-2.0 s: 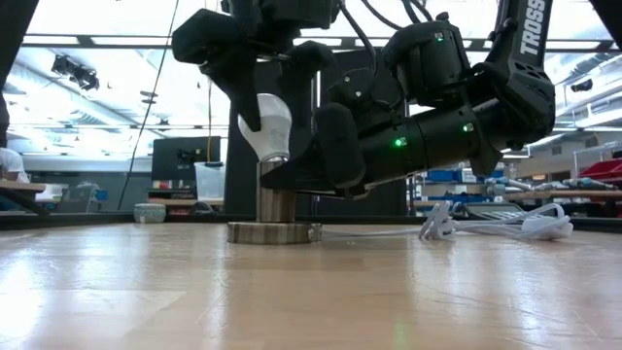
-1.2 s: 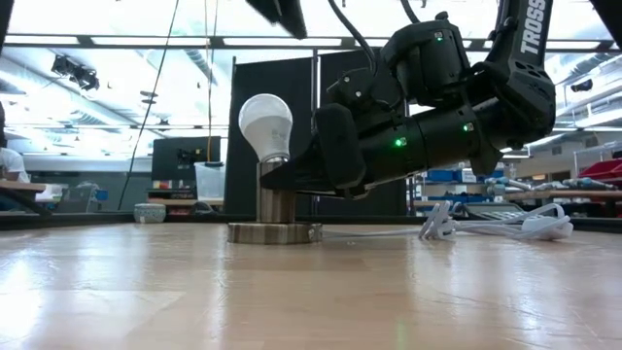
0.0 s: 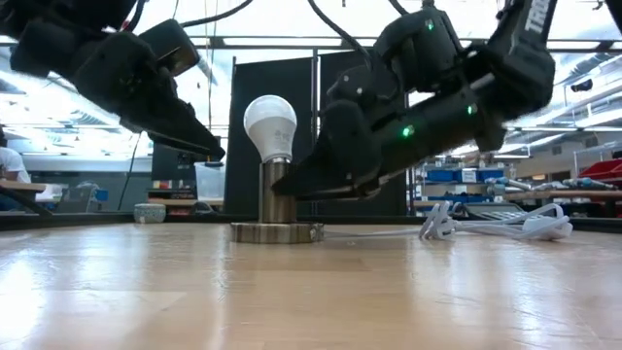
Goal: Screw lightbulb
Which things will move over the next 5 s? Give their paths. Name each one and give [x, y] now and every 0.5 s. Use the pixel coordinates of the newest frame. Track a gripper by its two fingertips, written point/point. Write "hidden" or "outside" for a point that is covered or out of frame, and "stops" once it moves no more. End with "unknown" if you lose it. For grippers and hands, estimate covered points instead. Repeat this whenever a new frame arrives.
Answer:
white lightbulb: [271, 129] [271, 129] [270, 129] [270, 130] [272, 128] [275, 121] [278, 117] [279, 117] [280, 117] [282, 116] [287, 114]
bundled white power cord: [491, 223] [491, 223] [491, 223] [491, 223] [491, 223] [497, 223] [502, 223] [504, 223] stops
robot's left gripper: [228, 164]/[222, 155] [245, 192]/[245, 188] [262, 207]/[266, 204] [282, 217]/[293, 223] [291, 206]/[297, 213] [299, 206]/[296, 214] [300, 206]/[293, 215] [301, 205]/[296, 212] [302, 206]/[297, 211] [302, 206]/[298, 210] [304, 201]/[302, 206]
robot's right gripper: [276, 187]/[292, 193] [330, 143]/[337, 154] [328, 95]/[333, 109] [323, 82]/[327, 100] [330, 67]/[331, 86] [324, 96]/[317, 109] [319, 118]/[297, 125] [308, 114]/[285, 123] [286, 123]/[272, 131] [283, 137]/[273, 146] [281, 134]/[273, 145]

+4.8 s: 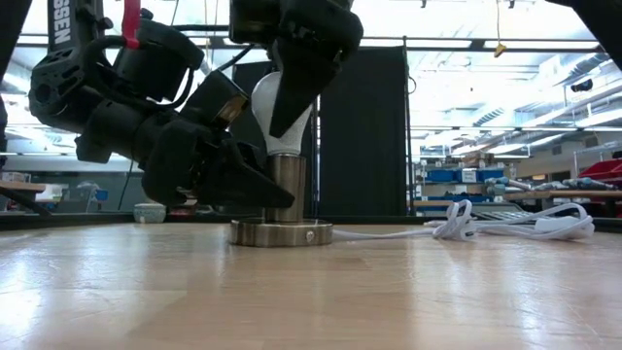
white lightbulb: [282, 115] [294, 113] [287, 122] [286, 121] [288, 123] [288, 125] [287, 125] [315, 133] [499, 189] [579, 216] [569, 216]
robot's left gripper: [302, 205]/[299, 210] [310, 196]/[309, 200] [308, 201]/[308, 205] [307, 202]/[307, 207] [304, 203]/[309, 205] [299, 205]/[307, 205] [296, 210]/[304, 210] [297, 211]/[304, 211] [293, 219]/[299, 222] [300, 198]/[310, 206] [309, 195]/[320, 204]
robot's right gripper: [277, 133]/[269, 143] [286, 139]/[279, 148] [290, 158]/[281, 161] [289, 156]/[280, 160] [283, 156]/[290, 163] [267, 153]/[299, 166] [262, 150]/[297, 165] [281, 125]/[315, 144] [316, 119]/[337, 123] [417, 120]/[427, 120] [523, 176]/[512, 176]

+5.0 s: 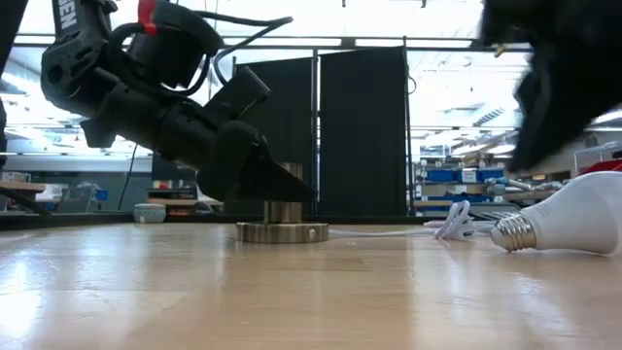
white lightbulb: [569, 216] [570, 218] [567, 215] [562, 198] [478, 116] [409, 64] [409, 66] [401, 68] stops
metal lamp base with socket: [283, 207] [283, 207] [283, 207] [287, 207] [291, 207] [294, 207] [294, 207] [294, 207] [308, 207] [325, 207] [356, 207]
robot's left gripper: [309, 195]/[320, 204] [307, 198]/[318, 208] [305, 202]/[316, 213] [307, 204]/[316, 214] [316, 202]/[314, 214] [318, 200]/[316, 212] [288, 172]/[281, 178] [271, 204]/[267, 210] [280, 196]/[279, 197] [294, 219]/[293, 219] [341, 213]/[342, 213]
robot's right gripper: [523, 176]/[512, 176] [569, 232]/[543, 226] [555, 259]/[530, 247] [552, 259]/[530, 248] [444, 122]/[440, 134] [391, 85]/[392, 102] [393, 87]/[391, 103] [384, 89]/[383, 103] [379, 86]/[378, 101] [380, 87]/[379, 102] [377, 91]/[377, 105]

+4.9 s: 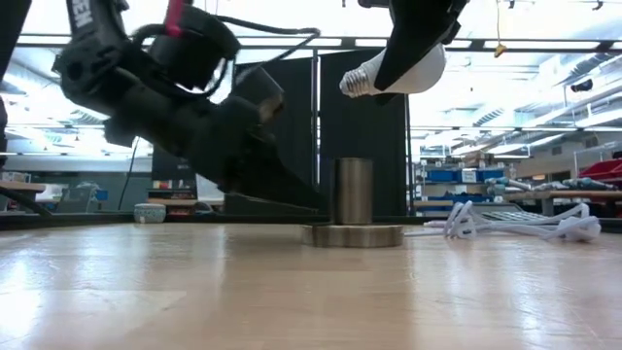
white lightbulb: [397, 68] [410, 78] [409, 83] [398, 85] [386, 88] [383, 97] [385, 111] [378, 120] [370, 127] stops
metal lamp base with socket: [352, 207] [375, 207] [384, 207] [384, 207] [384, 207] [384, 207] [384, 207] [377, 207] [367, 207] [364, 206] [359, 206]
robot's left gripper: [328, 211]/[329, 211] [345, 220]/[346, 219] [355, 202]/[359, 197] [354, 134]/[357, 129] [358, 123]/[361, 118] [353, 139]/[356, 132] [351, 203]/[356, 198] [355, 190]/[366, 187] [365, 215]/[384, 220] [373, 208]/[384, 211] [375, 199]/[387, 204]
robot's right gripper: [378, 89]/[378, 103] [401, 103]/[398, 118] [406, 84]/[403, 108] [404, 127]/[403, 143] [370, 120]/[374, 136] [361, 97]/[366, 115] [358, 117]/[362, 131] [355, 147]/[357, 155] [344, 145]/[346, 152] [342, 144]/[342, 150] [359, 153]/[357, 156]

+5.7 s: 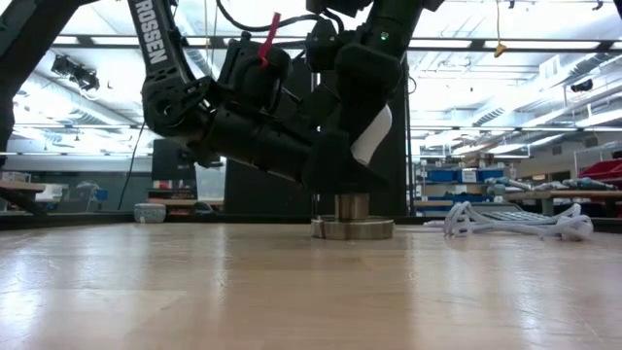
metal lamp base with socket: [352, 206] [356, 207] [361, 207] stops
robot's left gripper: [381, 184]/[391, 187] [380, 183]/[391, 185] [343, 198]/[352, 198] [352, 214]/[362, 216] [368, 212]/[379, 214] [368, 213]/[376, 216] [368, 213]/[377, 217] [367, 214]/[377, 217] [367, 215]/[377, 218] [367, 216]/[377, 218] [374, 216]/[380, 219]
robot's right gripper: [336, 153]/[339, 154] [341, 155]/[344, 156] [345, 157]/[348, 157] [346, 156]/[349, 158] [346, 156]/[349, 158] [343, 153]/[346, 155] [335, 149]/[339, 153] [325, 154]/[330, 158] [322, 141]/[327, 148] [345, 135]/[336, 141] [366, 140]/[342, 143]

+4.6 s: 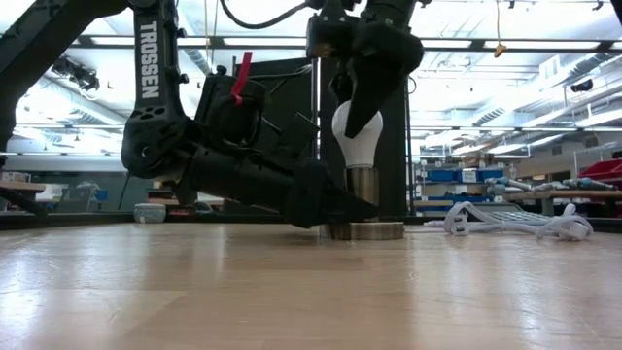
white lightbulb: [359, 134] [359, 131] [354, 130] [352, 130] [352, 130] [353, 130] [351, 130] [352, 120] [353, 107] stops
bundled white power cord: [513, 222] [513, 222] [513, 222] [513, 222] [513, 222] [513, 222] [513, 222] [521, 222] [530, 223] [538, 223] [545, 223]
robot's left gripper: [368, 216]/[377, 219] [374, 216]/[380, 219] [374, 217]/[380, 219] [374, 220]/[380, 222] [373, 220]/[379, 222] [373, 220]/[379, 223] [373, 221]/[379, 223] [372, 221]/[379, 223] [379, 221]/[378, 226] [379, 220]/[367, 226] [376, 220]/[358, 226]
robot's right gripper: [349, 135]/[337, 141] [367, 140]/[342, 144] [362, 158]/[334, 161] [367, 158]/[338, 161] [360, 158]/[338, 162] [361, 161]/[343, 166] [358, 158]/[342, 164] [358, 158]/[345, 163] [362, 130]/[339, 141] [354, 111]/[324, 126] [354, 123]/[322, 137]

